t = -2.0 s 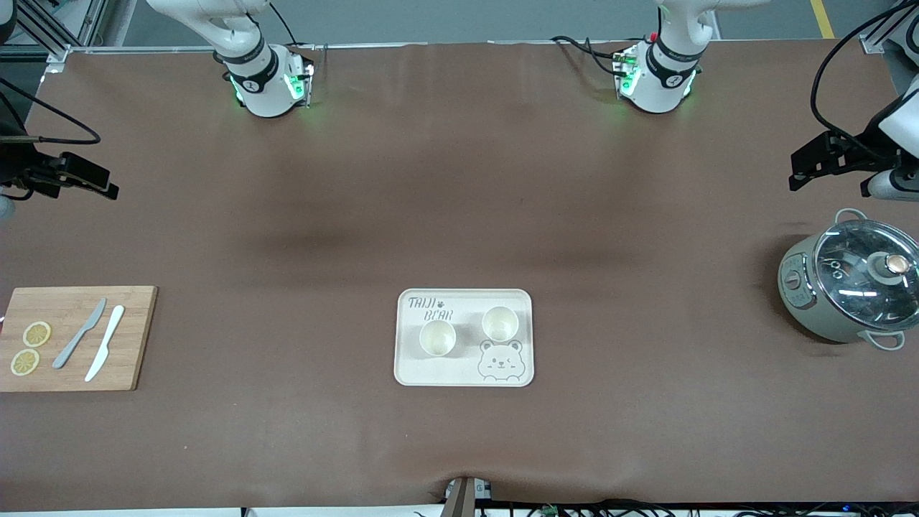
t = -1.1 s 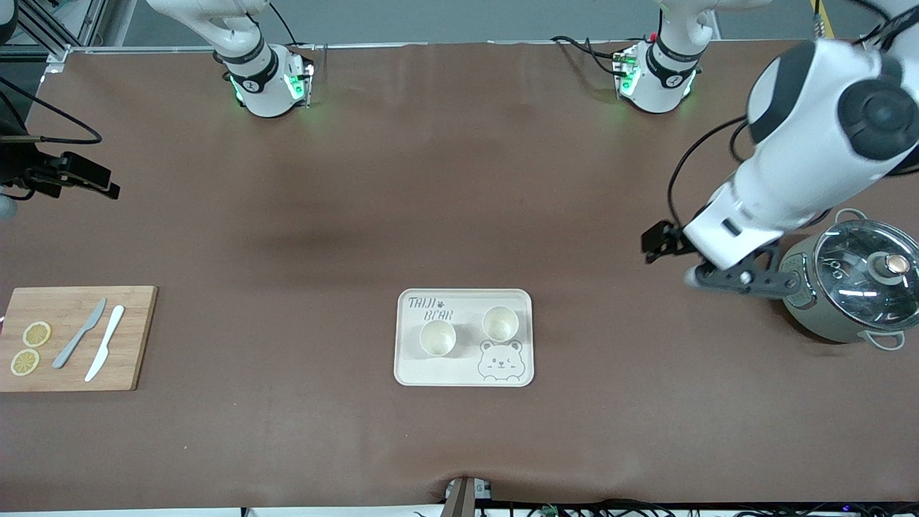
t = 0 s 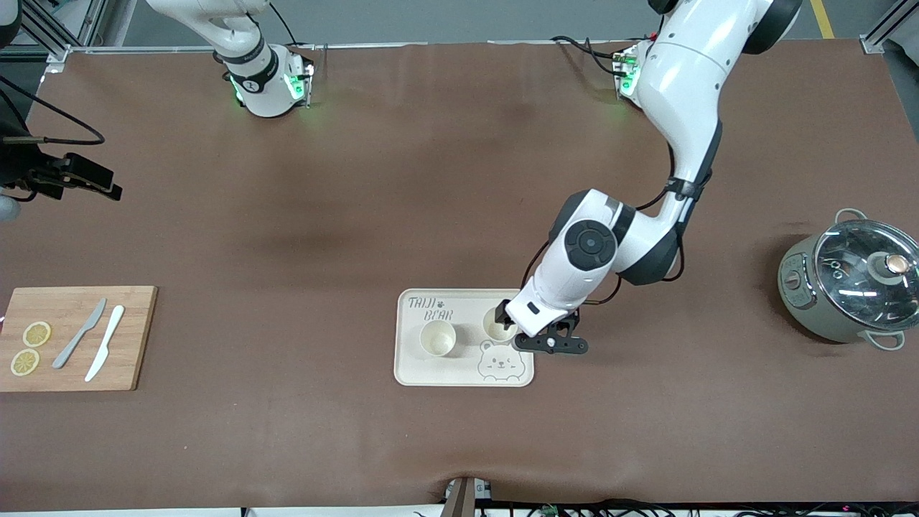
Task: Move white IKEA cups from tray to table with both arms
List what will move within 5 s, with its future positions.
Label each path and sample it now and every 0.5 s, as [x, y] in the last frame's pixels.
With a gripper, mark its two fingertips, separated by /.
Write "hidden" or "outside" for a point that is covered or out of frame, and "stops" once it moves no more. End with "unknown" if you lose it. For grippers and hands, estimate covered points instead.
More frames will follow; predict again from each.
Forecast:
white cup: [500, 323] [500, 323] [500, 323] [501, 324] [503, 325] [514, 320] [554, 295] [628, 272] [680, 247] [688, 233] [682, 228]
robot's left gripper: [506, 327]/[548, 331] [498, 329]/[539, 334] [497, 330]/[537, 334] [499, 330]/[537, 333] [511, 333]/[521, 333] [528, 325]/[530, 324] [569, 295]/[571, 295] [650, 279]/[652, 279] [707, 253]/[709, 253] [702, 240]/[704, 240] [696, 236]/[697, 236]
robot's right gripper: [64, 194]/[119, 195] [65, 195]/[119, 195] [65, 195]/[119, 195] [65, 194]/[119, 195] [65, 194]/[119, 195] [66, 195]/[120, 196] [67, 196]/[121, 196] [99, 208]/[154, 205] [210, 224]/[262, 230] [272, 265]/[318, 277] [346, 288]/[389, 302]

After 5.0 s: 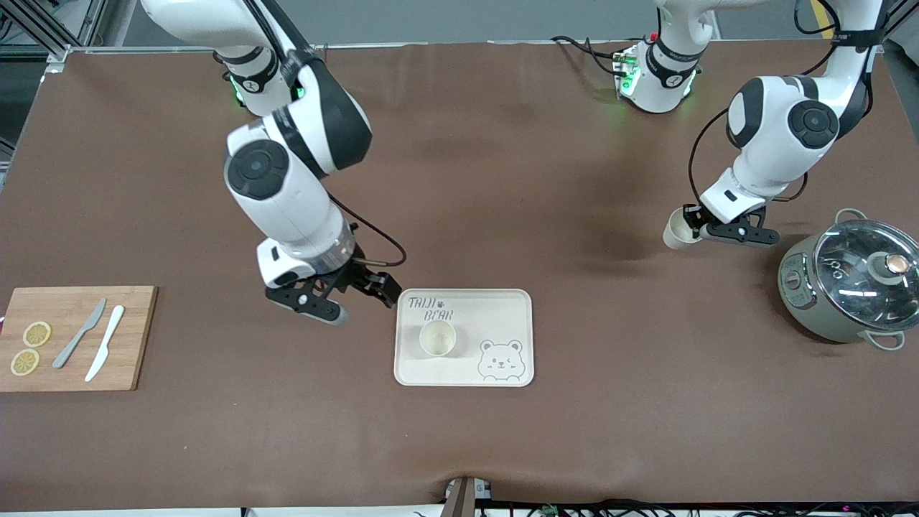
white cup: [438, 339] [438, 339] [438, 339] [438, 339] [438, 339] [438, 339] [438, 339] [437, 340] [431, 343] [425, 347] [362, 337]
robot's left gripper: [696, 236]/[697, 236] [695, 234]/[697, 234] [687, 235]/[689, 235] [682, 241]/[683, 242] [680, 244]/[681, 244] [669, 241]/[695, 248] [675, 227]/[714, 237] [705, 210]/[749, 218] [736, 232]/[786, 234] [757, 226]/[813, 229] [755, 210]/[816, 216]
robot's right gripper: [346, 288]/[389, 302] [376, 303]/[417, 318] [394, 323]/[433, 336] [402, 325]/[439, 337] [401, 325]/[438, 337] [403, 328]/[439, 340] [404, 328]/[439, 340] [416, 334]/[431, 338] [424, 337]/[425, 338] [416, 347]/[417, 347] [357, 341]/[358, 341]

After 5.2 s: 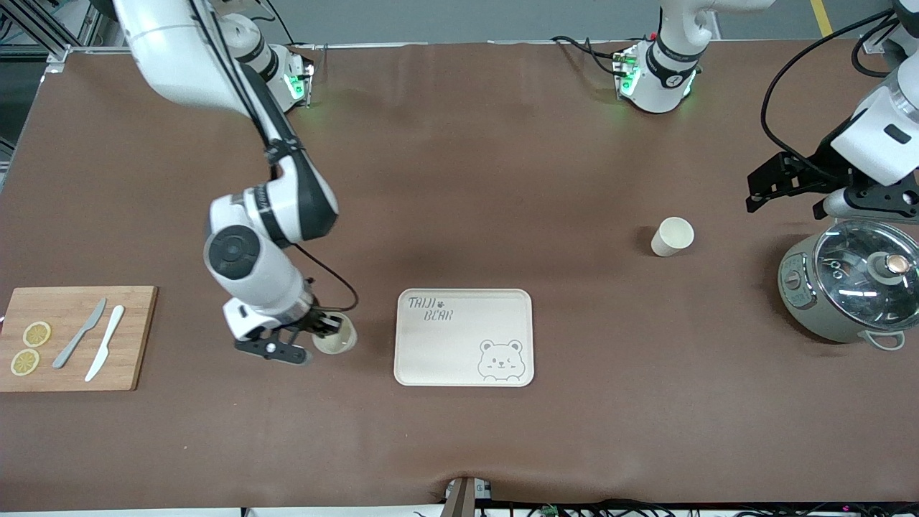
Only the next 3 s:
white cup: [335, 333] [265, 320] [219, 322] [229, 328] stops
robot's left gripper: [750, 208]/[812, 214] [739, 202]/[800, 207] [743, 201]/[804, 206] [747, 202]/[808, 206] [762, 205]/[824, 207] [780, 206]/[841, 208] [780, 203]/[845, 212]
robot's right gripper: [320, 332]/[321, 333] [223, 316]/[224, 316] [200, 325]/[201, 325] [220, 335]/[222, 335] [209, 341]/[231, 337] [163, 332]/[203, 323] [101, 280]/[149, 271]

